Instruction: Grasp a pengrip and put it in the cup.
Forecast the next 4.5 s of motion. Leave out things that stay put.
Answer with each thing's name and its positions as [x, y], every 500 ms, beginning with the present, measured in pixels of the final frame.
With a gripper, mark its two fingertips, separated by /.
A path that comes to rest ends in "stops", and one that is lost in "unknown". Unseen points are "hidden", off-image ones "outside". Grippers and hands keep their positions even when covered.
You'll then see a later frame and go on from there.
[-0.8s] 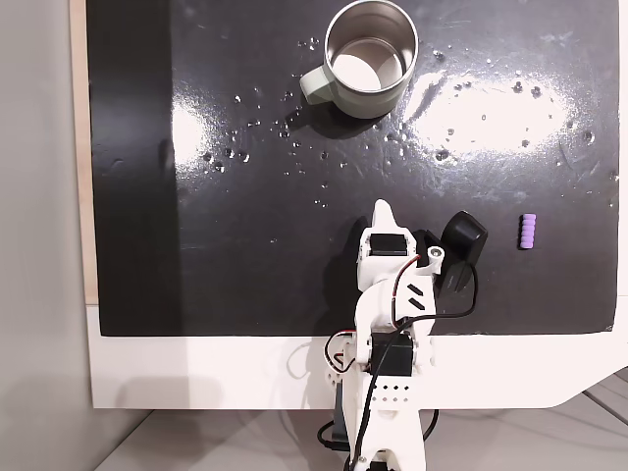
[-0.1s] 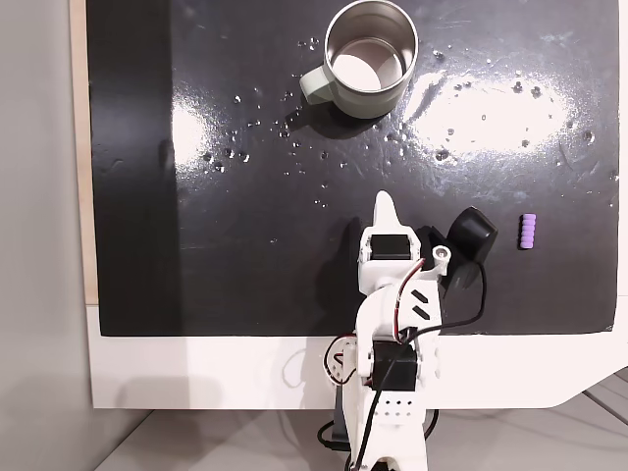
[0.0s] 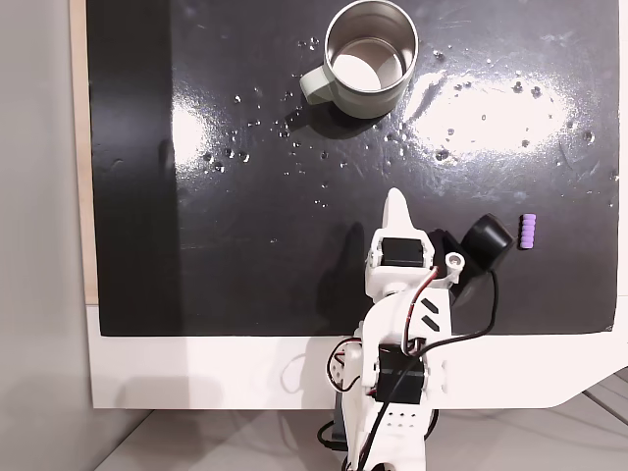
purple pen grip: [528, 232] [528, 232] [528, 232] [528, 232] [528, 232] [523, 233] [532, 227] [520, 161] [450, 68] [389, 32]
gripper: [398, 198]/[398, 198] [495, 188]/[495, 188] [527, 231]/[557, 217] [508, 243]/[551, 225] [500, 250]/[538, 236] [510, 241]/[519, 237] [511, 243]/[511, 243] [545, 189]/[545, 189] [432, 64]/[432, 64] [387, 44]/[387, 44]

